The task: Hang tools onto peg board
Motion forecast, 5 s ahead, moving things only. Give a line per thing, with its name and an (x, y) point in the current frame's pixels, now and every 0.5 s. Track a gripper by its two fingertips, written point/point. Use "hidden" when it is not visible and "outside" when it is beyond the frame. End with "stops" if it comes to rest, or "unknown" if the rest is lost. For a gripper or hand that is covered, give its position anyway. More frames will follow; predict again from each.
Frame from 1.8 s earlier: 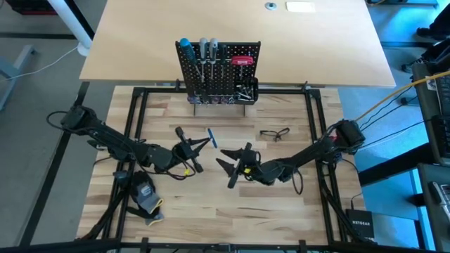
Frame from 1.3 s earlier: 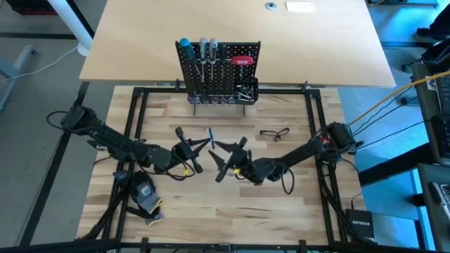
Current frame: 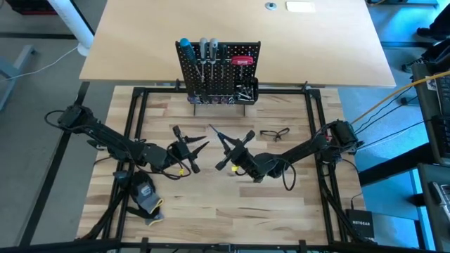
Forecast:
small blue screwdriver: (216, 131) (219, 115) (224, 98) (227, 94) (227, 93) (226, 93) (227, 94) (228, 99) stops
robot's left gripper: (207, 138)/(209, 142) (185, 138)/(188, 145) (177, 141)/(180, 147) (178, 141)/(181, 147) (178, 141)/(181, 147) (178, 141)/(181, 147) (178, 141)/(181, 147) (179, 142)/(181, 148) (179, 142)/(181, 148) (181, 148)/(182, 154) (180, 148)/(181, 153)
robot's right gripper: (218, 135)/(219, 134) (223, 120)/(223, 119) (226, 102)/(227, 101) (228, 97)/(229, 96) (229, 95)/(230, 94) (229, 97)/(230, 97) (228, 99)/(231, 97) (224, 104)/(230, 100) (216, 115)/(223, 110) (224, 143)/(229, 135) (256, 157)/(260, 148)

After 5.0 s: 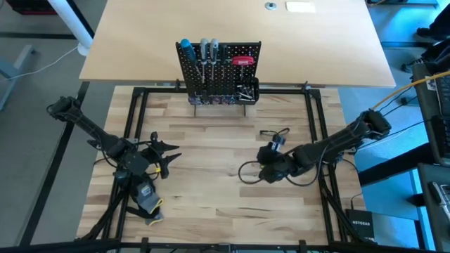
black-framed safety glasses: (275, 134) (275, 134) (275, 134) hidden hidden (241, 156) (228, 171) (228, 180) (225, 180) (221, 180) (219, 178)
robot's left gripper: (180, 148)/(181, 153) (180, 147)/(182, 153) (180, 147)/(182, 153) (180, 148)/(182, 153) (180, 149)/(182, 155) (186, 156)/(187, 162) (204, 148)/(205, 156) (214, 163)/(214, 171) (215, 171)/(214, 180) (217, 168)/(216, 176) (216, 170)/(216, 171)
robot's right gripper: (256, 157)/(260, 148) (270, 149)/(275, 141) (273, 138)/(276, 130) (274, 142)/(277, 136) (269, 145)/(270, 144) (239, 164)/(239, 163) (226, 180)/(226, 178) (225, 192)/(224, 190) (220, 193)/(219, 191) stops

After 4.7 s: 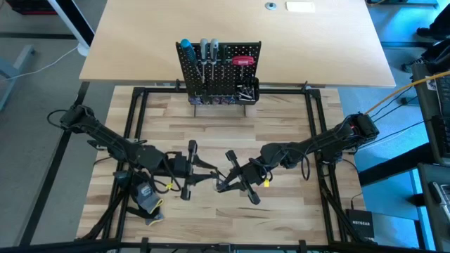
black-framed safety glasses: (220, 180) (219, 177) (217, 173) (219, 168) (234, 153) (250, 138) (260, 124) (263, 111) (265, 108) (260, 105) (256, 102)
robot's left gripper: (217, 168)/(216, 175) (210, 164)/(210, 164) (209, 160)/(209, 163) (196, 154)/(196, 164) (186, 149)/(186, 158) (192, 142)/(193, 150) (195, 133)/(196, 142) (201, 131)/(200, 140) (197, 124)/(198, 131) stops
robot's right gripper: (218, 191)/(218, 189) (219, 191)/(218, 189) (216, 186)/(215, 184) (216, 182)/(216, 180) (229, 171)/(228, 169) (244, 154)/(244, 152) (256, 133)/(256, 132) (259, 120)/(259, 119) (260, 116)/(260, 115) (260, 112)/(260, 111) (251, 108)/(251, 107)

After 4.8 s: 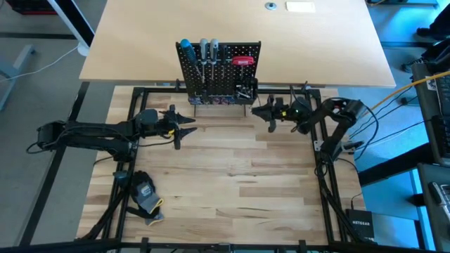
black-framed safety glasses: (255, 103) (256, 101) (259, 119) (241, 138) (231, 146) (233, 141) (238, 134) (243, 127) (249, 119) (245, 117) (244, 115)
robot's left gripper: (196, 122)/(197, 129) (196, 123)/(197, 129) (195, 123)/(197, 130) (205, 127)/(205, 133) (224, 140)/(223, 146) (222, 123)/(224, 130) (220, 129)/(222, 136) (217, 133)/(219, 140) stops
robot's right gripper: (253, 112)/(253, 111) (252, 108)/(252, 107) (259, 120)/(259, 119) (243, 150)/(242, 149) (229, 152)/(228, 151) (230, 162)/(229, 160) (230, 158)/(229, 157) (244, 144)/(244, 143) (248, 135)/(248, 134) (243, 131)/(243, 130) (243, 128)/(243, 127)

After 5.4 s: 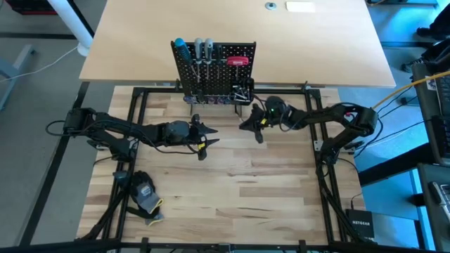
robot's right gripper: (240, 128)/(240, 127) (237, 125)/(237, 124) (238, 125)/(238, 124) (238, 122)/(238, 121) (238, 123)/(238, 122) (236, 120)/(237, 119) (237, 117)/(237, 117) (237, 119)/(237, 119) stops

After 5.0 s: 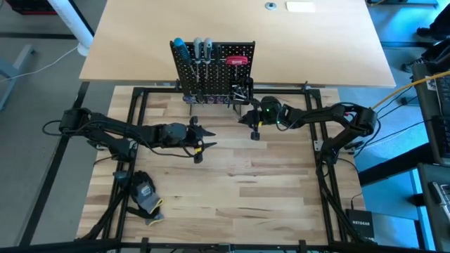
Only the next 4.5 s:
gray and black work gloves: (145, 198) (145, 198) (145, 198) (145, 198) (145, 198) (145, 198) (145, 198) (146, 197) (151, 193) (153, 193)
robot's left gripper: (215, 136)/(216, 143) (215, 136)/(216, 143) (215, 136)/(216, 143) (215, 136)/(216, 143) (215, 136)/(216, 144) (210, 139)/(211, 147) (180, 161)/(179, 167) (155, 182)/(155, 189) (160, 172)/(160, 178) (177, 160)/(177, 167)
robot's right gripper: (239, 122)/(239, 120) (240, 125)/(240, 124) (237, 120)/(237, 119) (236, 120)/(237, 118) (236, 123)/(239, 117) (246, 126)/(249, 119) (245, 138)/(247, 130) (244, 156)/(246, 147) stops

